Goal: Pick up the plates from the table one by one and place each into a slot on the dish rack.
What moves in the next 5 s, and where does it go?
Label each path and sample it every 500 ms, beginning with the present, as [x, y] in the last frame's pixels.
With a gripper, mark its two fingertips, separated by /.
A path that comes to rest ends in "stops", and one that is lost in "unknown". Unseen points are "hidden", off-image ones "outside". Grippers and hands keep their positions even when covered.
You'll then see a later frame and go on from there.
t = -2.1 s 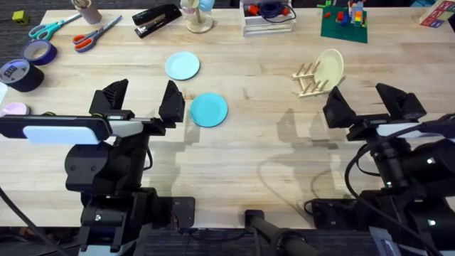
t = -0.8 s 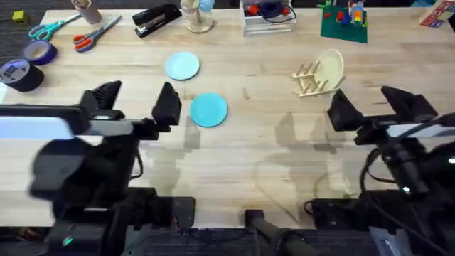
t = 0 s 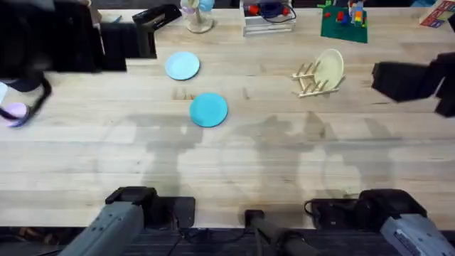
robot's left gripper: [83, 45]/[140, 45] [92, 48]/[146, 47] [120, 55]/[123, 55] [123, 61]/[123, 61] [139, 55]/[139, 55] [165, 68]/[165, 68] [186, 85]/[186, 85] [193, 96]/[193, 96] [196, 101]/[196, 101] [197, 104]/[197, 104] [192, 102]/[192, 102]
robot's right gripper: [382, 65]/[440, 57] [380, 49]/[438, 40] stops

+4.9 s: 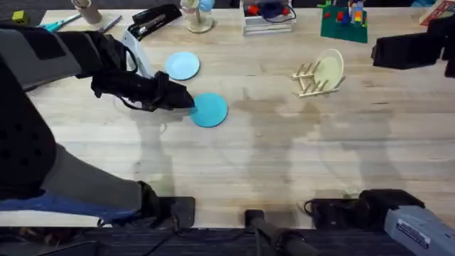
teal plate: [208, 110] [212, 105] [215, 106] [215, 106] [213, 105] [213, 104] [213, 104] [213, 104] [211, 103] [218, 96] [240, 83]
robot's left gripper: [192, 103]/[192, 103] [198, 104]/[198, 104] [200, 100]/[200, 100] [200, 101]/[200, 100] [199, 101]/[199, 101] [198, 101]/[198, 101] [198, 101]/[198, 101] [198, 101]/[198, 101] [198, 101]/[198, 101] [187, 105]/[187, 105] [156, 90]/[156, 90]
robot's right gripper: [379, 51]/[436, 42] [379, 51]/[436, 42] [369, 52]/[420, 44] [347, 55]/[389, 51] [310, 64]/[342, 62] [244, 82]/[273, 79] [213, 105]/[239, 102] [207, 100]/[234, 101] [217, 101]/[225, 102] [216, 99]/[216, 99] [246, 80]/[246, 80]

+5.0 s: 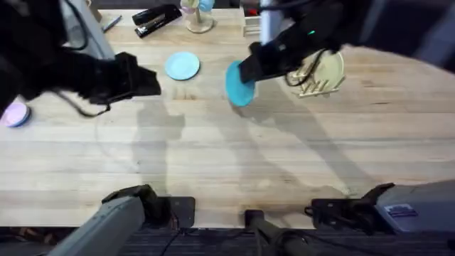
teal plate: [240, 83] [309, 48] [349, 46] [350, 46] [351, 47] [351, 49] [355, 50] [356, 51] [358, 52] [355, 50] [353, 49]
robot's left gripper: [156, 90]/[156, 90] [134, 101]/[134, 101] [113, 106]/[154, 98] stops
robot's right gripper: [246, 80]/[246, 80] [318, 45]/[318, 45] [360, 44]/[360, 44] [361, 44]/[361, 44] [361, 46]/[361, 46] [361, 47]/[361, 47] [373, 49]/[373, 49] [370, 49]/[370, 49] [368, 50]/[368, 50] [363, 52]/[363, 52] [356, 48]/[356, 48]

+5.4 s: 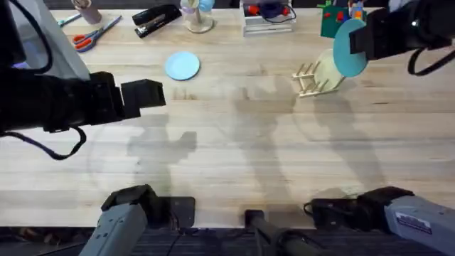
teal plate: [351, 48] [348, 49] [344, 49] [336, 55] [330, 61] [326, 66] [322, 68] stops
robot's right gripper: [361, 45]/[361, 45] [358, 47]/[358, 47] [352, 45]/[352, 45] [344, 52]/[344, 52] [336, 57]/[336, 57] [330, 61]/[330, 61] [326, 65]/[326, 65] [324, 68]/[324, 67] [322, 68]/[327, 66] [324, 64]/[330, 62] [350, 45]/[367, 40]

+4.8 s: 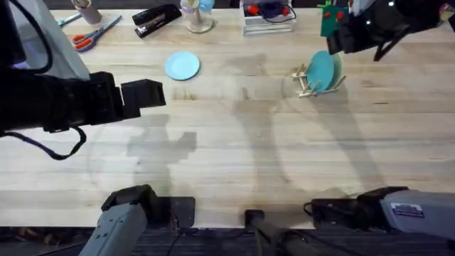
robot's left gripper: [113, 106]/[154, 98] [113, 106]/[154, 98] [113, 106]/[154, 98] [113, 106]/[154, 98] [118, 101]/[158, 92] [137, 90]/[156, 84] [145, 70]/[145, 70] [152, 40]/[152, 40] [166, 47]/[166, 47] [162, 42]/[162, 42] [158, 47]/[158, 47]
robot's right gripper: [342, 47]/[355, 43] [363, 40]/[392, 32] [373, 48]/[437, 33] [373, 48]/[437, 33] [373, 45]/[437, 30] [373, 37]/[438, 23] [373, 37]/[438, 23] [371, 38]/[434, 24] [370, 38]/[433, 23] [370, 37]/[433, 22] [370, 33]/[434, 18]

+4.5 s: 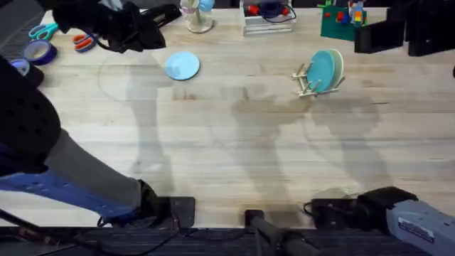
robot's left gripper: [162, 42]/[162, 42] [158, 47]/[158, 47] [166, 62]/[166, 62] stops
robot's right gripper: [370, 37]/[433, 22] [370, 33]/[434, 18] [370, 33]/[434, 18] [370, 30]/[434, 15] [334, 5]/outside [269, 4]/[306, 3] [227, 19]/[257, 22] [204, 32]/[232, 38] [191, 46]/[218, 55] [183, 60]/[208, 73] [177, 59]/[199, 79]

